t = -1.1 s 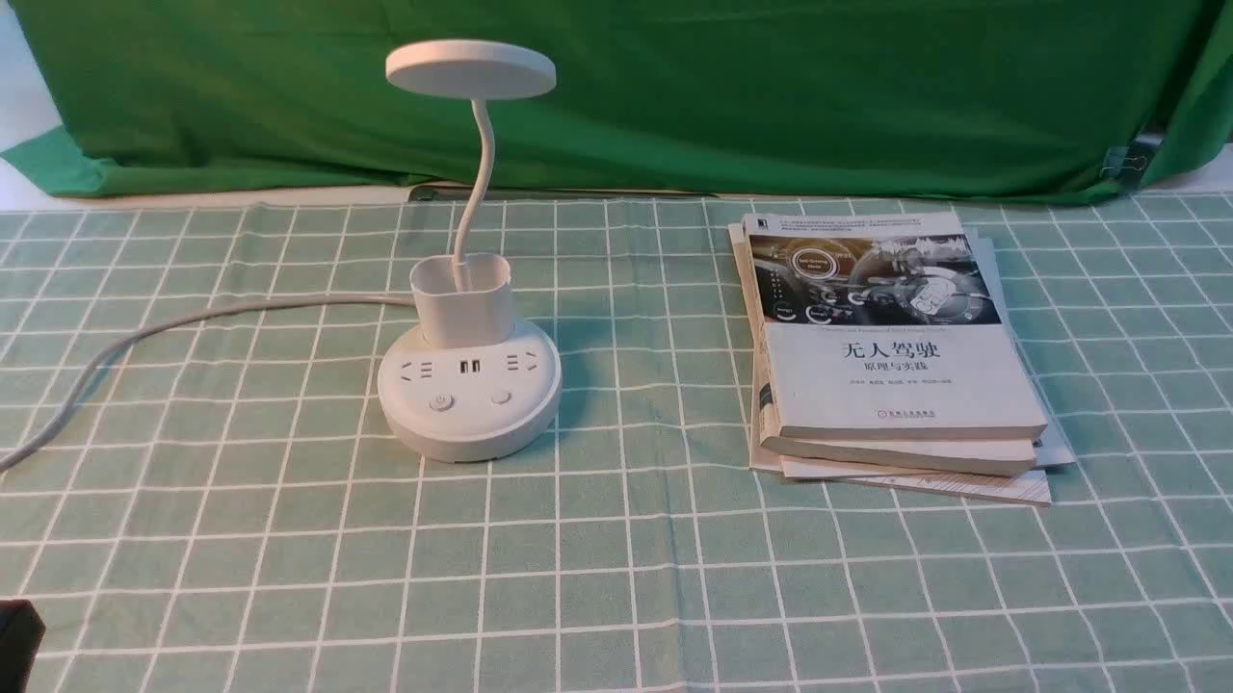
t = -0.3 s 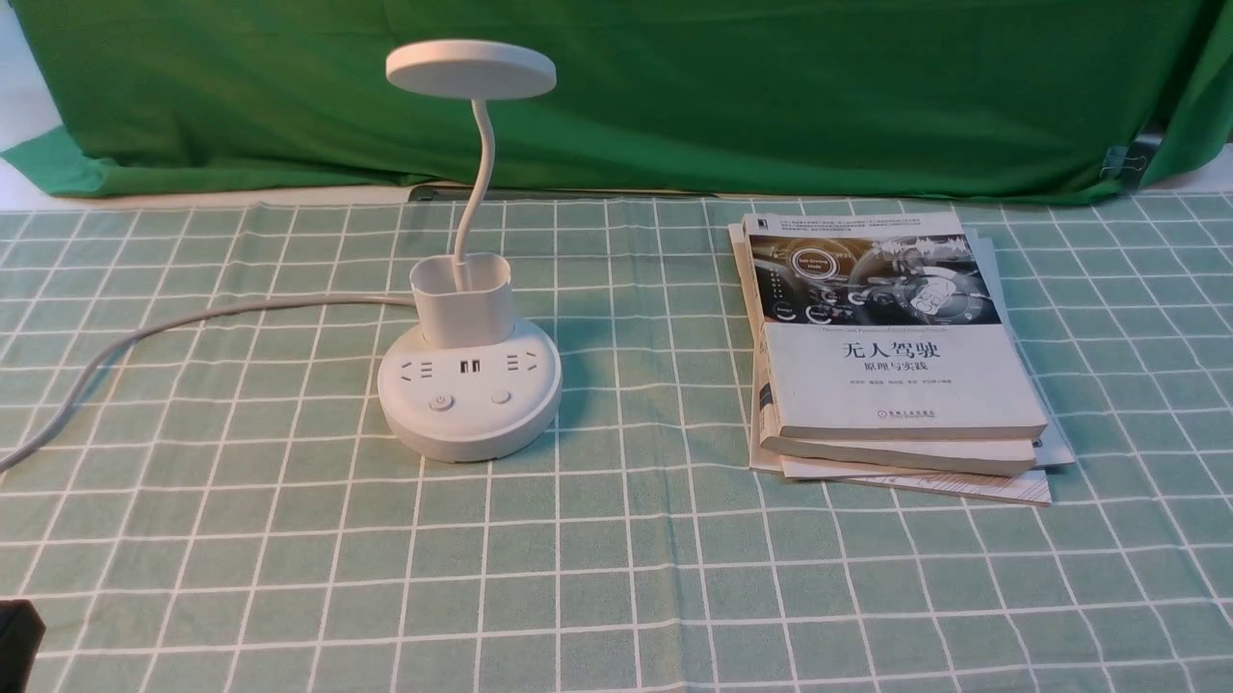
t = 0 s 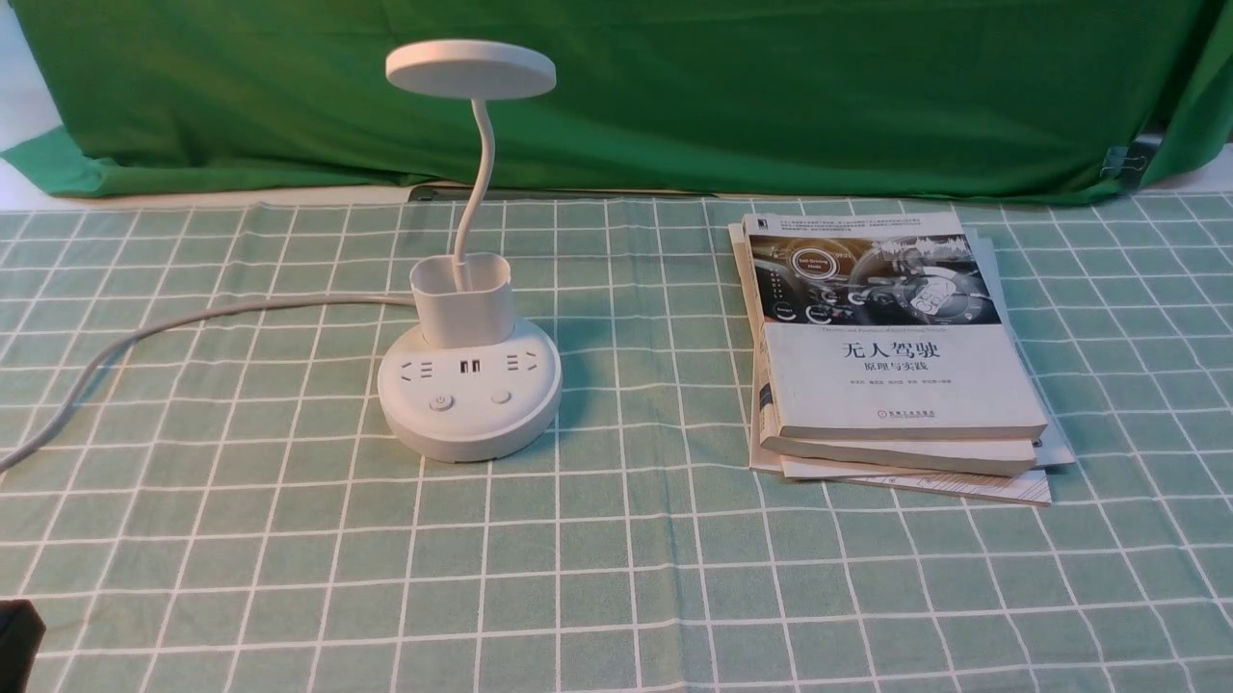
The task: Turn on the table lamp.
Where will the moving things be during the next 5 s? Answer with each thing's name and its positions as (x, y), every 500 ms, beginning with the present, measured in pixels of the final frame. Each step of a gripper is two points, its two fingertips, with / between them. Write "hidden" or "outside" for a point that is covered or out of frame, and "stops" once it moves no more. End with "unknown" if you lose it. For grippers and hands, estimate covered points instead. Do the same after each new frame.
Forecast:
robot's left gripper: (3, 622)/(8, 622) outside/(5, 617) outside outside outside (426, 480)/(428, 479) (480, 371)/(480, 371) (500, 376)/(500, 376) (518, 382)/(518, 382) (512, 391)/(512, 391) (508, 400)/(508, 400)

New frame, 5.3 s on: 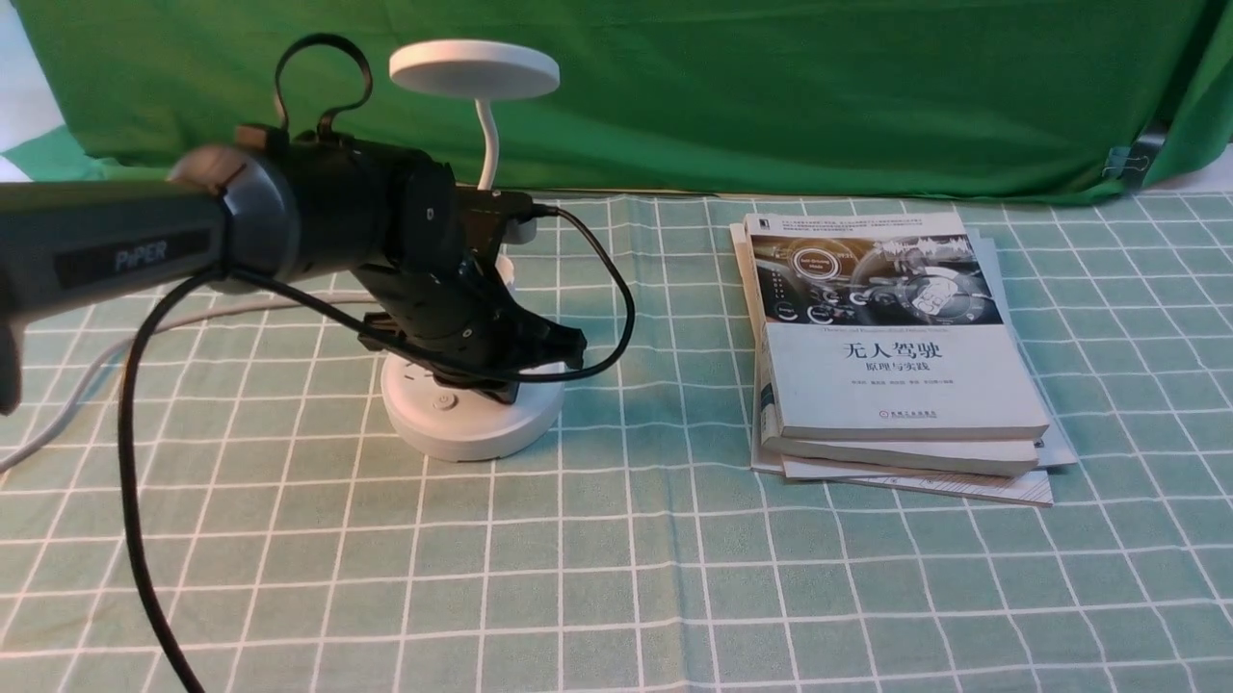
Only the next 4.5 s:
robot's left gripper: (512, 407)/(512, 407) (524, 369)/(524, 369) (429, 396)/(429, 396) (266, 510)/(266, 510) (34, 485)/(35, 485) outside outside stops

